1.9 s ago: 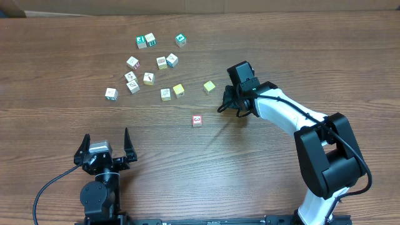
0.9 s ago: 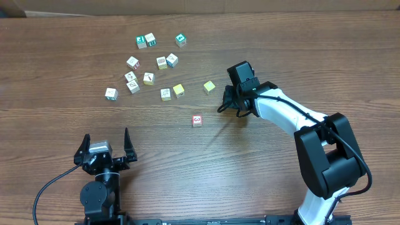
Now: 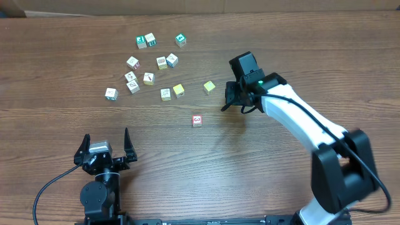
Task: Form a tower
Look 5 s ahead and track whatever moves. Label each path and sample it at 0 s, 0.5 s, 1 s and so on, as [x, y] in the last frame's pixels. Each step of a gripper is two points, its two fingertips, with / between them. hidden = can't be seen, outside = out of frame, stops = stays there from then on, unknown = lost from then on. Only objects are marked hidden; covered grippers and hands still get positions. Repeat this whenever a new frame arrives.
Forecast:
robot's right gripper: [231, 96]/[237, 96] [207, 107]/[213, 107] [207, 107]/[212, 107] [206, 106]/[212, 106] [206, 107]/[212, 106] [198, 111]/[204, 111] [197, 114]/[203, 114] stops

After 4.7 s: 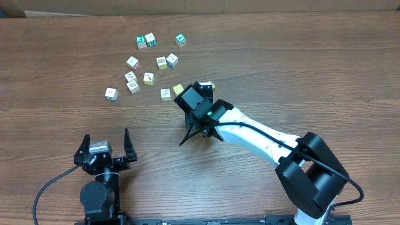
robot's right gripper: [197, 117]/[203, 116] [196, 116]/[202, 116] [196, 115]/[202, 116] [197, 116]/[202, 117] [191, 116]/[208, 117] [194, 120]/[207, 121] [196, 121]/[206, 121] [197, 121]/[205, 122] [196, 123]/[209, 123] [185, 117]/[212, 116] [184, 110]/[214, 110]

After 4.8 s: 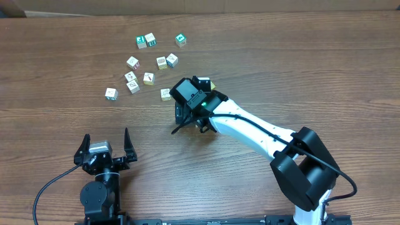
robot's right gripper: [184, 113]/[214, 112] [183, 109]/[212, 109] [187, 113]/[215, 112] [185, 115]/[214, 113] [186, 113]/[213, 113] [187, 113]/[213, 112] [192, 115]/[211, 113] [195, 116]/[211, 115] stops

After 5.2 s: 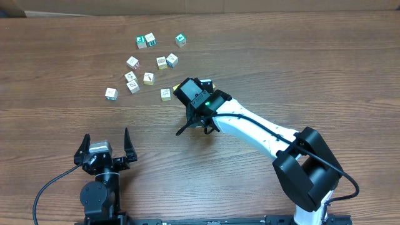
robot's right gripper: [198, 116]/[207, 115] [199, 116]/[206, 115] [198, 116]/[205, 115] [197, 116]/[205, 116] [196, 117]/[206, 116] [191, 116]/[209, 115] [187, 98]/[210, 96] [190, 51]/[218, 52] [205, 43]/[233, 45] [200, 38]/[234, 39] [206, 47]/[237, 49]

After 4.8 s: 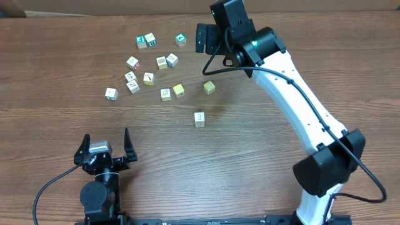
yellow-topped block: [209, 88] [209, 88] [209, 88] [209, 88] [211, 88] [213, 88] [214, 89] hidden hidden hidden [202, 93]
robot's right gripper: [201, 37]/[234, 39] [207, 63]/[236, 63] [202, 84]/[225, 81] [203, 89]/[224, 83] [207, 86]/[218, 82] [210, 87]/[217, 85] [212, 88]/[218, 87] [216, 69]/[222, 69] [211, 76]/[216, 77] [201, 84]/[207, 84] [199, 91]/[205, 91]

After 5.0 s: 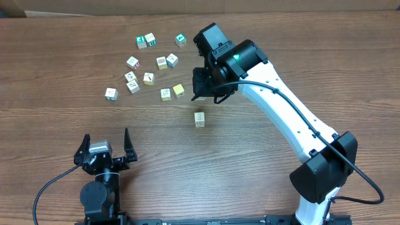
robot's right gripper: [199, 91]/[205, 91] [196, 101]/[202, 101] [199, 109]/[205, 109] [198, 110]/[203, 110] [198, 112]/[204, 112] stops

